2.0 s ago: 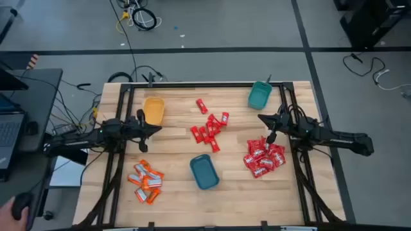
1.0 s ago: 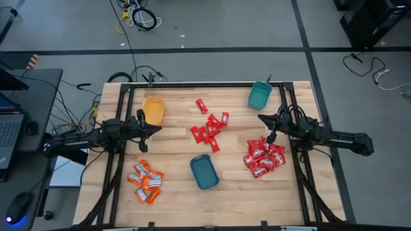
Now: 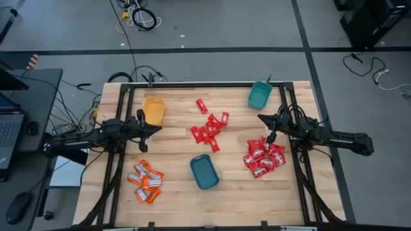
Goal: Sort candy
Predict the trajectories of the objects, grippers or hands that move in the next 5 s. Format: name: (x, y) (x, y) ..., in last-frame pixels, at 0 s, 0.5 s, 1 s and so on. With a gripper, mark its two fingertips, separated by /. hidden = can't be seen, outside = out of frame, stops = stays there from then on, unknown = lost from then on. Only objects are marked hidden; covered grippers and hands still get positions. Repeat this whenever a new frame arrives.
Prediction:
robot's left gripper: (162, 128)/(162, 128) (159, 124)/(159, 125) (153, 119)/(153, 120) (161, 123)/(161, 123) (163, 123)/(163, 123) (164, 122)/(164, 122) stops
robot's right gripper: (258, 115)/(258, 115) (262, 111)/(262, 111) (253, 115)/(253, 115) (240, 117)/(241, 113) (227, 121)/(229, 116) (220, 126)/(223, 116) (226, 125)/(227, 120) (226, 123)/(226, 123) (227, 126)/(227, 123) (227, 123)/(227, 123) (225, 117)/(225, 117)

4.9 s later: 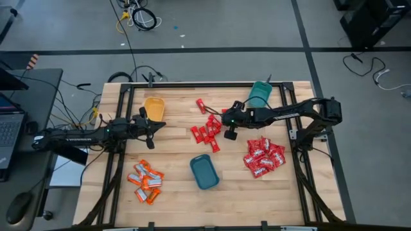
light teal container: (259, 95) (259, 95) (259, 95) (259, 95) (259, 95) (259, 95) (259, 96) (259, 96) (249, 97) (241, 98) (241, 98)
red candy bar: (225, 116) (225, 115) hidden hidden hidden hidden hidden (259, 97) (249, 100) (240, 102) hidden
robot's right gripper: (225, 119)/(225, 119) (223, 117)/(227, 115) (220, 116)/(228, 112) (219, 115)/(227, 111) (219, 116)/(226, 112) (222, 115)/(224, 113) (236, 101)/(237, 100) (258, 91)/(260, 90) (242, 100)/(243, 99) (231, 96)/(236, 93) (215, 119)/(220, 110)

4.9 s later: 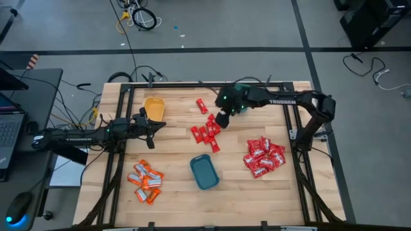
red candy bar: (215, 121) (215, 121) (215, 121) (214, 120) (218, 114) (235, 96) (239, 98) (242, 101) hidden (243, 100) (243, 100)
robot's right gripper: (216, 119)/(221, 110) (212, 121)/(217, 114) (212, 125)/(217, 118) (213, 123)/(214, 122) (216, 113)/(216, 113) (237, 96)/(238, 96) (242, 98)/(243, 98) (234, 99)/(240, 95) (204, 105)/(211, 99) (201, 111)/(209, 105) (201, 112)/(208, 107)

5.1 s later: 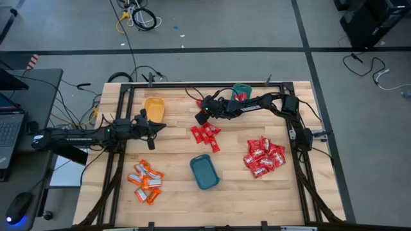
red candy bar: (202, 106) (204, 103) hidden hidden hidden hidden hidden (240, 99) stops
robot's left gripper: (166, 125)/(166, 126) (166, 125)/(166, 125) (166, 125)/(166, 125) (166, 125)/(166, 125) (166, 125)/(166, 125) (166, 125)/(166, 126) (164, 119)/(164, 119) (158, 112)/(158, 112) (166, 113)/(166, 113) (182, 111)/(182, 111) (198, 126)/(198, 126)
robot's right gripper: (201, 112)/(208, 107) (204, 111)/(206, 110) (227, 98)/(229, 97) (241, 101)/(243, 101) (238, 101)/(242, 100) (232, 105)/(238, 100) (225, 116)/(226, 116) (227, 125)/(227, 125) (227, 126)/(227, 126) (223, 127)/(223, 125) (222, 129)/(224, 125)

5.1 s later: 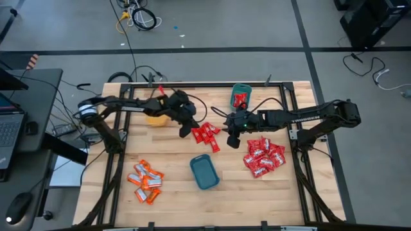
light teal container: (241, 98) (241, 98) (241, 98) (241, 98) (241, 98) (241, 98) (241, 98) (237, 101) (229, 106) (226, 107) (226, 107)
red candy bar: (237, 101) (237, 101) (237, 101) (237, 101) (237, 101) (237, 101) (237, 101) hidden hidden (222, 110) (222, 110)
red candy bar: (243, 100) (243, 100) (243, 100) (243, 100) (243, 100) hidden hidden hidden hidden (229, 111) (228, 111)
red candy bar: (240, 99) (240, 99) (240, 99) (240, 99) (240, 99) hidden (240, 99) hidden hidden (226, 109) (226, 109)
red candy bar: (204, 135) (204, 135) (204, 136) (205, 138) (204, 138) (207, 128) (204, 119) (204, 114) (209, 109) (217, 105) (218, 105)
robot's left gripper: (199, 127)/(199, 127) (200, 124)/(201, 129) (201, 125)/(202, 130) (203, 130)/(203, 133) (204, 131)/(204, 131) (205, 122)/(205, 122) (203, 112)/(203, 112) (202, 110)/(202, 110) (207, 102)/(207, 102) (218, 100)/(218, 100) (219, 105)/(219, 106)
robot's right gripper: (222, 129)/(224, 125) (222, 129)/(224, 125) (223, 125)/(224, 121) (223, 125)/(224, 121) (223, 125)/(224, 122) (234, 110)/(235, 109) (236, 99)/(236, 99) (220, 111)/(220, 111) (229, 102)/(229, 102) (237, 96)/(237, 96) (237, 97)/(237, 97)

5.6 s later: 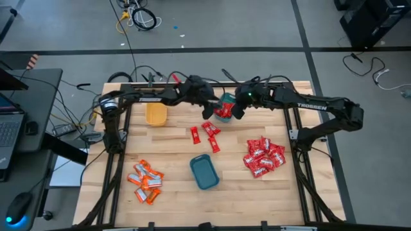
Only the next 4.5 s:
robot's left gripper: (219, 99)/(220, 105) (200, 92)/(200, 95) (189, 103)/(190, 105) stops
robot's right gripper: (232, 101)/(234, 98) (216, 113)/(218, 105) (213, 112)/(215, 104) (214, 109)/(215, 109) (213, 112)/(216, 106) (212, 112)/(217, 105) (217, 103)/(217, 102) (226, 104)/(229, 102) (217, 118)/(221, 110) (208, 132)/(213, 125)

